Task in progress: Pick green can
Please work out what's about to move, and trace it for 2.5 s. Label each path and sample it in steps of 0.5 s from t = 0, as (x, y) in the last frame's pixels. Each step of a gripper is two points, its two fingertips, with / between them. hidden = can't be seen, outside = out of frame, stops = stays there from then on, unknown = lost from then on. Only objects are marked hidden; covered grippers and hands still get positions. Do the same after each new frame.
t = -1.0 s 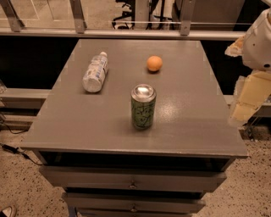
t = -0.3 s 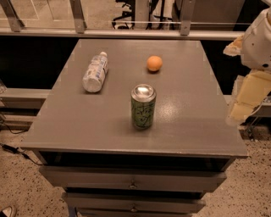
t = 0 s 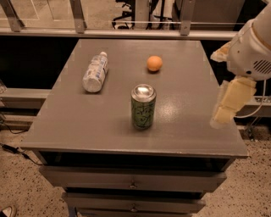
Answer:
green can: (143, 107) (143, 107) (143, 107) (143, 106) (144, 106) (156, 89)
robot gripper: (214, 124)/(212, 57) (182, 131)/(183, 69) (152, 137)/(156, 78) (138, 131)/(147, 81) (135, 111)/(147, 86) (146, 95)/(160, 70)

